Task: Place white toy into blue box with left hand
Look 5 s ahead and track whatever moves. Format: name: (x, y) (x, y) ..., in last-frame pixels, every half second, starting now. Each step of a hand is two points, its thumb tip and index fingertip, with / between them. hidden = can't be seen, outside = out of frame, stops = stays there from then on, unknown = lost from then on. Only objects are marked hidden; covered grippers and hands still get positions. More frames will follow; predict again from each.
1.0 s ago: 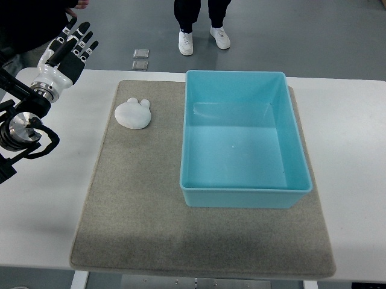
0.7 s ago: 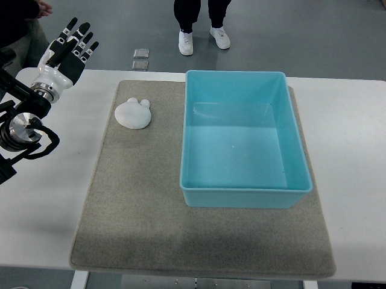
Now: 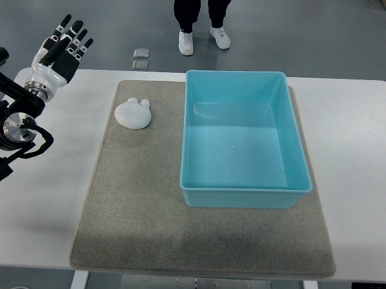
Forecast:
white plush toy: (133, 114) (133, 114) (133, 114) (133, 114) (133, 114) (133, 114) (133, 114) (133, 115) (137, 107) (166, 79) (210, 123)
left robot hand: (81, 22)/(70, 15) (90, 26)/(79, 19) (108, 34)/(99, 30) (120, 79)/(119, 51) (127, 119)/(135, 73) (124, 129)/(140, 89) (128, 129)/(144, 96) (132, 130)/(146, 104) (139, 116)/(148, 99) (166, 90)/(178, 70) (205, 137)/(225, 117)

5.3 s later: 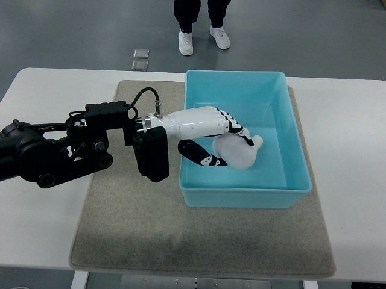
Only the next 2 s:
white plush toy: (236, 149) (234, 163) stops
left robot hand: (227, 164)/(253, 145) (217, 163)/(259, 112) (161, 36)/(141, 1) (108, 22)/(94, 9) (101, 31)/(88, 25)

